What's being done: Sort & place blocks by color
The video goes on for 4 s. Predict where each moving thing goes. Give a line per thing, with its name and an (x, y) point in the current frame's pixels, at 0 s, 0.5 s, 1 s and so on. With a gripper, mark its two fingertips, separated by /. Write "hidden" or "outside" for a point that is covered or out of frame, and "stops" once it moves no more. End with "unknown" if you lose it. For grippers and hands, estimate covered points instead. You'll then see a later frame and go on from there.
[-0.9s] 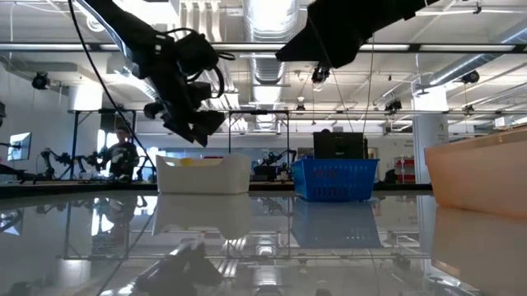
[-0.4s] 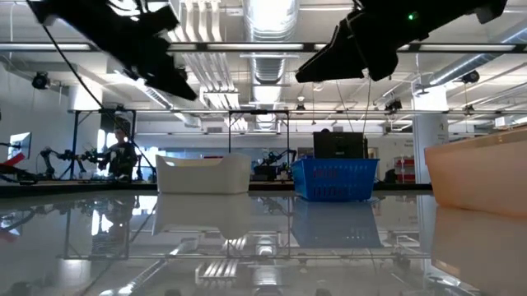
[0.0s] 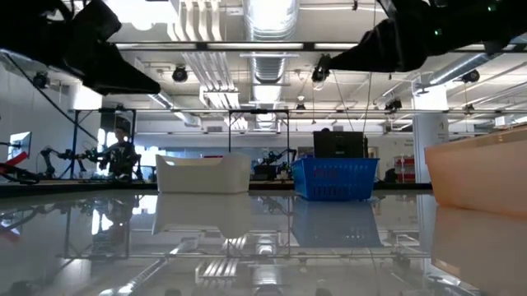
robot's left gripper: (159, 87)/(158, 85) (135, 91)/(135, 91) (131, 84)/(131, 83) stops
robot's right gripper: (324, 64)/(323, 64) (364, 61)/(363, 63) (386, 61)/(386, 62) (401, 62)/(398, 64) (426, 36)/(420, 38) stops

